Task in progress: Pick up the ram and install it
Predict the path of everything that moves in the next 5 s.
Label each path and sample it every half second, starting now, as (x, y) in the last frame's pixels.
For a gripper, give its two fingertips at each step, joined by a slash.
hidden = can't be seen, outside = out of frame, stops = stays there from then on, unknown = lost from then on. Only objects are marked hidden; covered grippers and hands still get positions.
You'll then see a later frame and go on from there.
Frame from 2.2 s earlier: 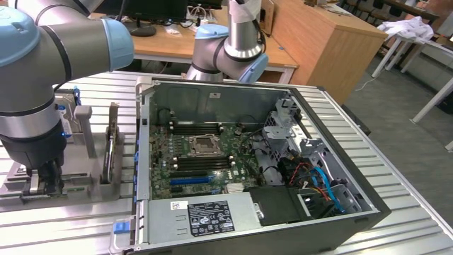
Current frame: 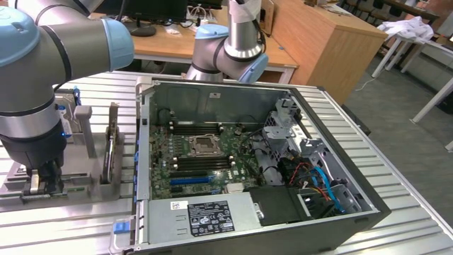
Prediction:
green RAM stick: (44, 194) (43, 193) (43, 192) (43, 191) (43, 190) (42, 189) (42, 188) (42, 186) (41, 184) (41, 182) (40, 180)
gripper: (57, 190)/(56, 191) (56, 190)/(56, 190) (56, 189)/(56, 189) (55, 187)/(55, 188) (55, 186)/(55, 187) (54, 184)/(54, 185) (54, 182)/(54, 183) (53, 181)/(53, 181) (53, 179)/(53, 179) (52, 177)/(52, 177) (52, 174)/(52, 175)

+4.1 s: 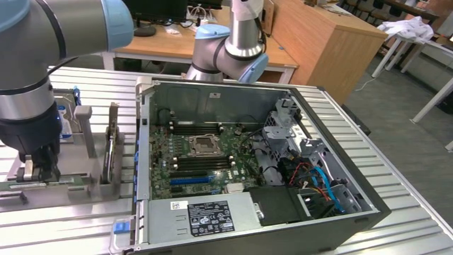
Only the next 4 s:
green RAM stick: (41, 183) (41, 182) (40, 180) (40, 178) (39, 176) (39, 175) (38, 173) stops
gripper: (53, 178)/(53, 179) (52, 176)/(52, 177) (52, 174)/(51, 175) (51, 173)/(51, 173) (51, 171)/(51, 172) (50, 170)/(50, 170) (50, 168)/(50, 169) (49, 166)/(49, 167) (49, 164)/(49, 165)

